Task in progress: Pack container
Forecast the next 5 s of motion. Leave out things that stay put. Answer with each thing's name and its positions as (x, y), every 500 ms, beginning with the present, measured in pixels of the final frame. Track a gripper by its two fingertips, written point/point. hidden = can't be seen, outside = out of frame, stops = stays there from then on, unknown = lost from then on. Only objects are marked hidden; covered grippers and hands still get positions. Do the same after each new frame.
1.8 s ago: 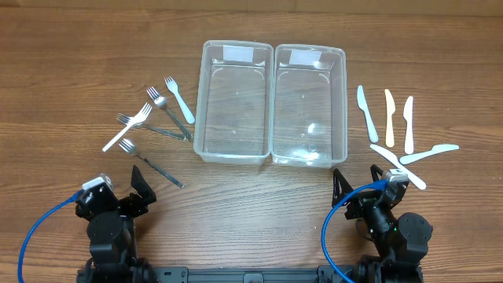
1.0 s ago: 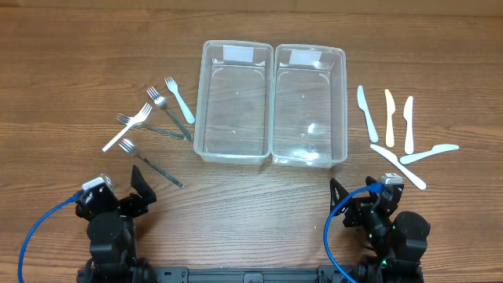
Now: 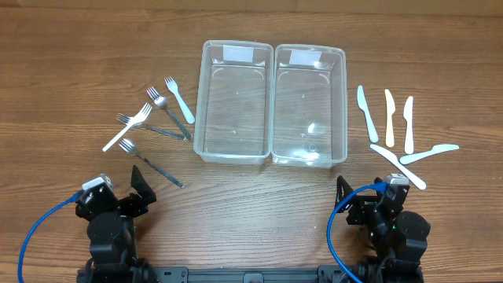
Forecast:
light blue plastic knife: (367, 114) (367, 114) (367, 114) (367, 114) (367, 114) (367, 114) (367, 114) (367, 114) (367, 114) (369, 115) (379, 118)
robot's left gripper: (97, 186)/(135, 168) (92, 186)/(128, 166) (126, 171)/(163, 167) (116, 135)/(159, 131) (120, 120)/(162, 116) stops
robot's right gripper: (340, 179)/(375, 180) (326, 178)/(360, 167) (328, 173)/(362, 158) (352, 111)/(389, 114) (389, 83)/(426, 96) (377, 90)/(410, 100) (359, 105)/(393, 108) (360, 113)/(383, 115) (358, 117)/(380, 120) (367, 123)/(375, 124) (377, 139)/(379, 140)

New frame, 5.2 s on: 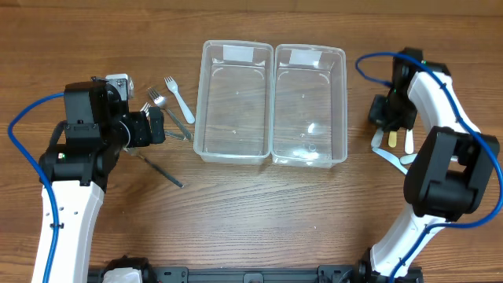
light blue plastic knife: (383, 119) (355, 69) (304, 111) (299, 118) stops
yellow plastic knife: (394, 118) (394, 118) (394, 118) (394, 118) (394, 118) (394, 118) (393, 119) (390, 111) (366, 101) (313, 117) (284, 123)
robot's right gripper: (382, 127)/(383, 127) (351, 82)/(353, 82) (300, 118)/(311, 118) (361, 63)/(388, 69) (390, 92)/(412, 101) (386, 114)/(403, 122) (388, 123)/(394, 125) (386, 131)/(388, 132) (350, 84)/(353, 84) (291, 122)/(304, 122) (357, 50)/(385, 54)

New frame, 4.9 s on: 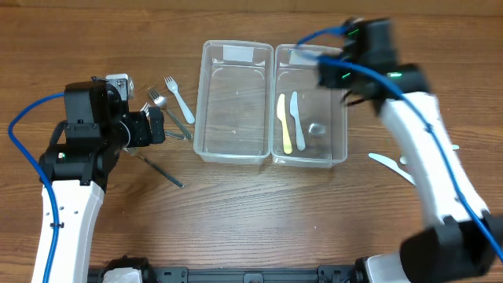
white plastic knife: hidden (409, 124) (409, 124) (409, 124) (404, 126) (397, 124) (376, 81) (316, 102) (309, 118) stops
robot's right gripper: (325, 63)/(351, 64) (405, 84)/(433, 97) (396, 115)/(423, 122) (395, 122)/(415, 129) (401, 130)/(402, 130) (395, 132)/(396, 133) (376, 82)/(377, 82) (315, 110)/(315, 110) (309, 97)/(335, 99) (409, 73)/(432, 88) (427, 132)/(436, 153)

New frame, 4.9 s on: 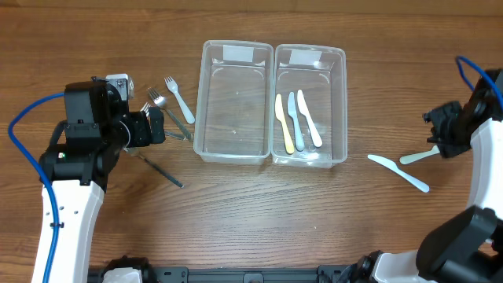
mint plastic knife: (429, 153) (429, 153) (429, 153) (431, 161) (428, 150) (386, 122) (328, 93) (307, 109) (301, 104) stops
robot's right gripper: (428, 121)/(439, 142) (419, 150)/(426, 168) (421, 151)/(429, 169) (422, 162)/(424, 166) (416, 161)/(418, 163) (413, 90)/(415, 93) (320, 104)/(323, 105) (316, 94)/(347, 99) (411, 97)/(436, 128) (404, 133)/(411, 165) (397, 142)/(391, 174)

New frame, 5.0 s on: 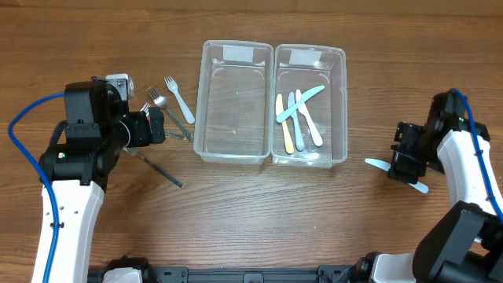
pale blue plastic knife: (397, 175) (397, 175) (397, 175) (396, 177) (395, 180) (404, 148) (347, 116) (304, 119) (294, 129) stops
robot's left gripper: (119, 121)/(161, 117) (119, 121)/(161, 117) (119, 121)/(161, 117) (119, 121)/(161, 117) (119, 121)/(161, 117) (119, 121)/(161, 117) (119, 121)/(161, 117) (119, 121)/(161, 117) (116, 122)/(159, 117) (116, 136)/(157, 125) (69, 104)/(112, 99)
robot's right gripper: (397, 142)/(391, 174) (424, 163)/(415, 192) (420, 170)/(415, 198) (414, 180)/(412, 193) (413, 186)/(413, 188) (420, 148)/(421, 151) (362, 78)/(364, 79) (299, 95)/(321, 95) (352, 35)/(396, 38) (410, 57)/(454, 75) (411, 61)/(455, 79)

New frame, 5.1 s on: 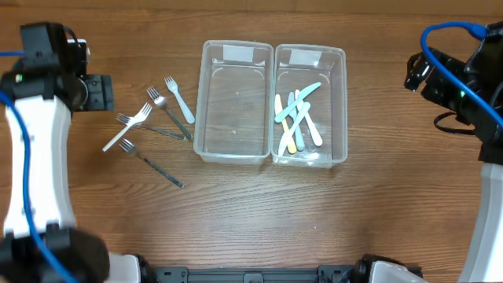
white plastic fork: (128, 127) (128, 127) (130, 123) (131, 117) (123, 80) (209, 45) (248, 95) (246, 104) stops
robot's left gripper: (68, 100)/(106, 97) (106, 115)/(130, 124) (122, 128)/(137, 135) (129, 135)/(130, 135) (123, 90)/(123, 90) (216, 56)/(216, 56) (246, 96)/(251, 96) (158, 77)/(194, 67) (118, 105)/(141, 87) (142, 140)/(157, 121) (146, 138)/(158, 120)

